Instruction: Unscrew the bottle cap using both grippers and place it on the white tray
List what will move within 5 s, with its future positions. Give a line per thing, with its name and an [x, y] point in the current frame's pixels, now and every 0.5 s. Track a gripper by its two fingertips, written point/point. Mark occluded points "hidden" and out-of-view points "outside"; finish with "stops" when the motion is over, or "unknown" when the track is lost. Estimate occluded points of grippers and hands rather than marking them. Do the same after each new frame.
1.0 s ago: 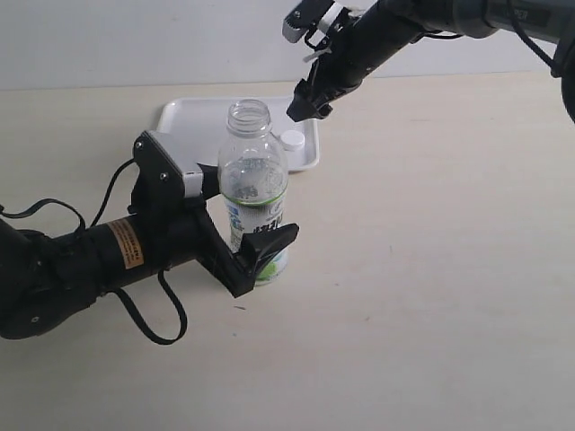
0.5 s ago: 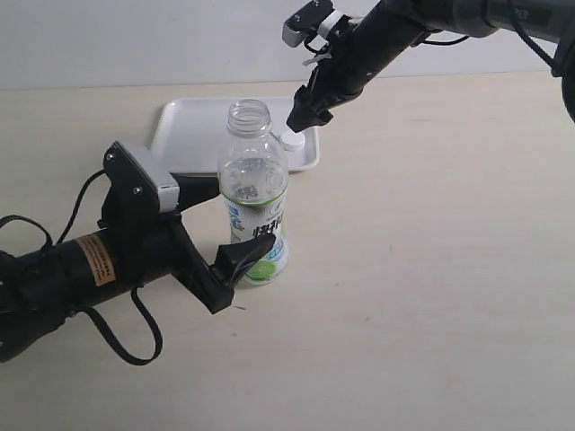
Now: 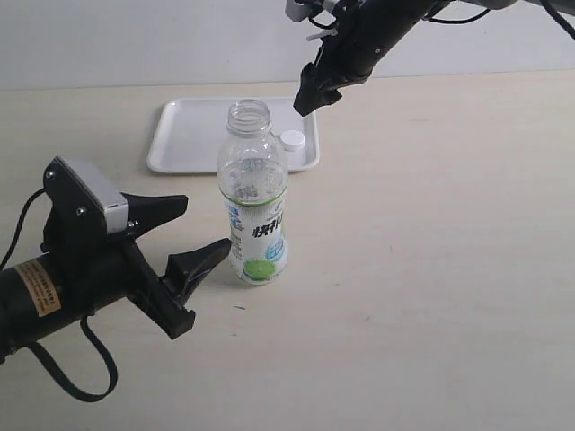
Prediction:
robot's left gripper: [192, 201]/[235, 243] [140, 197]/[141, 197] [136, 194]/[136, 194] [136, 194]/[136, 194] [136, 194]/[136, 194] [6, 196]/[7, 196] outside outside outside stops
robot's right gripper: [297, 113]/[321, 94] [334, 89]/[334, 89] stops

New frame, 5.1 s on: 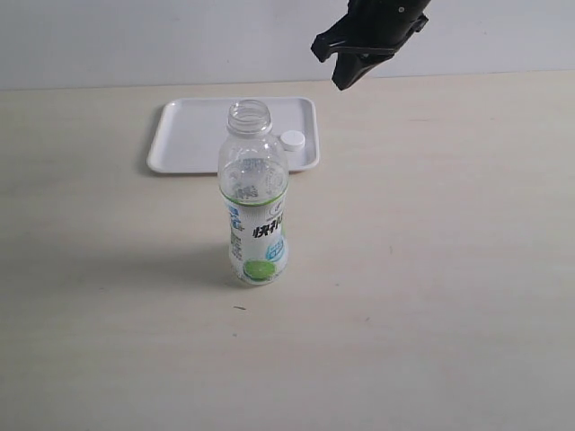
robot's right gripper: [337, 87]/[338, 87] [411, 77]/[412, 77] [459, 103]/[459, 103] outside outside outside outside stops

